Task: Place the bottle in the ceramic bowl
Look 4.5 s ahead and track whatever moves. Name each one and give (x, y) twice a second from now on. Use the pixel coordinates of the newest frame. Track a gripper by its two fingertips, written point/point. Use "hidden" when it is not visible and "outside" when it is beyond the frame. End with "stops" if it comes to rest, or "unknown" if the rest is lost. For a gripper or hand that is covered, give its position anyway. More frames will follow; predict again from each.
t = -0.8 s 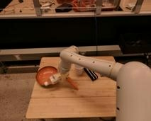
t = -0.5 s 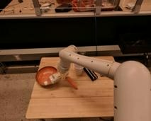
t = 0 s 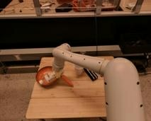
clear plastic bottle with white cap: (50, 77) (49, 76) stops
orange carrot: (67, 80) (66, 80) (65, 80) stops
robot's right gripper: (55, 75)/(54, 75) (53, 75)/(53, 75) (53, 76)/(52, 74) (53, 77)/(51, 73) (53, 77)/(51, 73) (53, 77)/(51, 73) (54, 79)/(50, 72) stops

